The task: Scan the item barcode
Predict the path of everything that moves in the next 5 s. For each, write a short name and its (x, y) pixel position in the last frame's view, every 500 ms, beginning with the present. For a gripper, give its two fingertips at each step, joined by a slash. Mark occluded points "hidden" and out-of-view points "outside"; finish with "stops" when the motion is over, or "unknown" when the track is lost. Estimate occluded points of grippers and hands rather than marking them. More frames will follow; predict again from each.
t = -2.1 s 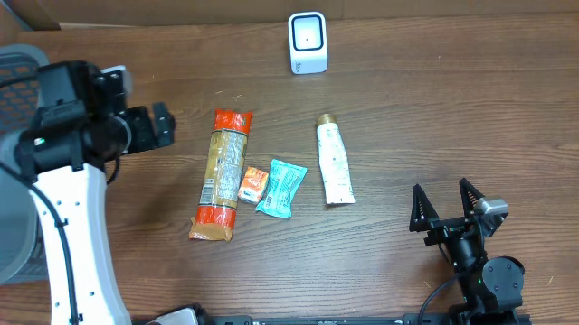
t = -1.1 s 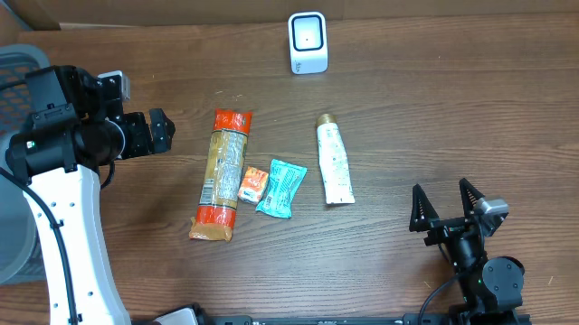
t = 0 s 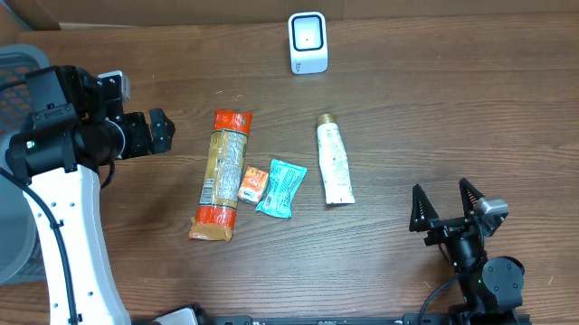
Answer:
white tube with gold cap: (335, 161) (335, 161) (335, 161) (335, 161) (335, 161) (332, 160) (330, 165) (330, 174) stops
robot's right gripper: (416, 188)/(461, 182) (406, 193)/(450, 183) (384, 174)/(424, 159) (350, 138)/(381, 138) (346, 151)/(365, 154) (334, 162)/(338, 163) (351, 163)/(351, 163) (328, 174)/(341, 169) (324, 169)/(354, 160) (327, 177)/(353, 167) (332, 187)/(337, 185)

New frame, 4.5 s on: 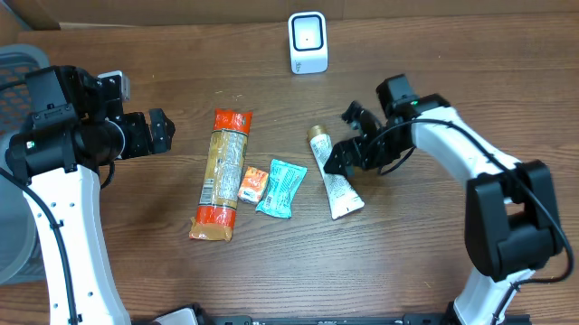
white tube with gold cap: (333, 174) (335, 175) (337, 176) (341, 153) (352, 132) (355, 78) hidden hidden (328, 32) (327, 42) (363, 53)
robot's right gripper: (328, 175)/(355, 165) (331, 188)/(339, 184) (339, 188)/(340, 188) (342, 160)/(343, 160) (352, 151)/(353, 150) (360, 89)/(362, 88) (350, 37)/(351, 36) (345, 36)/(345, 35) (345, 46)/(345, 45) (339, 53)/(340, 52) (361, 60)/(362, 60)

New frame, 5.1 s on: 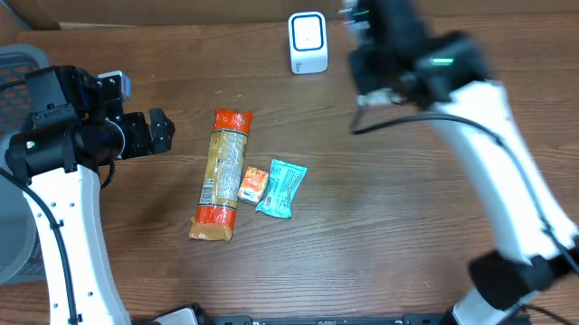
white tube with gold cap: (373, 54) (432, 123) (462, 162) (470, 176) (472, 181) stops
robot's right gripper: (382, 68)/(383, 67) (456, 131)/(457, 131) (451, 173)/(467, 180) (434, 135)/(454, 144) (335, 142)/(360, 137) (295, 170)/(316, 168) (288, 172)/(308, 164) (289, 180)/(304, 161) (295, 172)/(300, 166) (314, 174)/(330, 162) (290, 165)/(309, 152)

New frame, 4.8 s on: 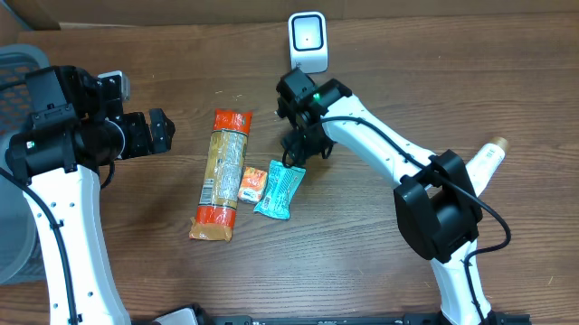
teal packet: (280, 190) (279, 190) (280, 190) (285, 187) (298, 180) (325, 173) stops
robot's right gripper: (299, 161)/(322, 143) (286, 187)/(305, 177) (287, 188)/(308, 179) (299, 176)/(320, 173) (315, 169)/(331, 167) (345, 178)/(370, 173) (330, 157)/(354, 153) (367, 129)/(397, 127) (348, 154)/(378, 160) (336, 166)/(358, 178) (335, 171)/(358, 185)

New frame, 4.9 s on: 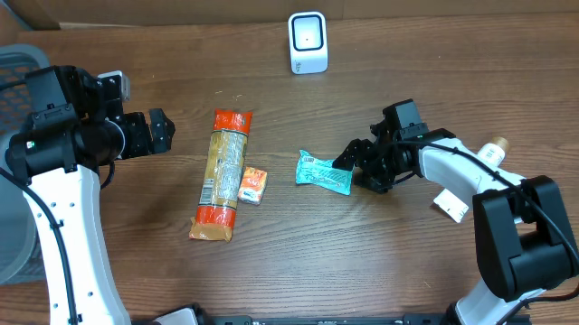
teal packet: (325, 172) (325, 172) (325, 172) (325, 172) (321, 172) (313, 167) (330, 167) (338, 169) (343, 169) stops
robot's right gripper: (335, 170)/(358, 184) (336, 174)/(358, 187) (336, 174)/(358, 188) (331, 174)/(354, 188) (329, 172)/(342, 182) (332, 174)/(332, 174) (351, 169)/(351, 169) (356, 169)/(356, 169) (363, 170)/(363, 170) stops

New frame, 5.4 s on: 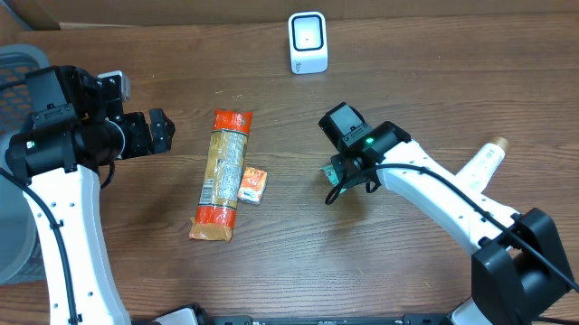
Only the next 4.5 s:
teal packet: (344, 171) (332, 182) (331, 184) (330, 184) (330, 184) (318, 191) (328, 186) (340, 162) (346, 143) (346, 75)
robot's right gripper: (363, 171)/(363, 171) (350, 177)/(354, 175) (357, 165)/(369, 161) (351, 168)/(374, 162) (342, 179)/(360, 174) (329, 189)/(331, 188) (342, 186)/(342, 186) (358, 151)/(358, 150) (366, 154)/(367, 154) (367, 99)/(368, 99)

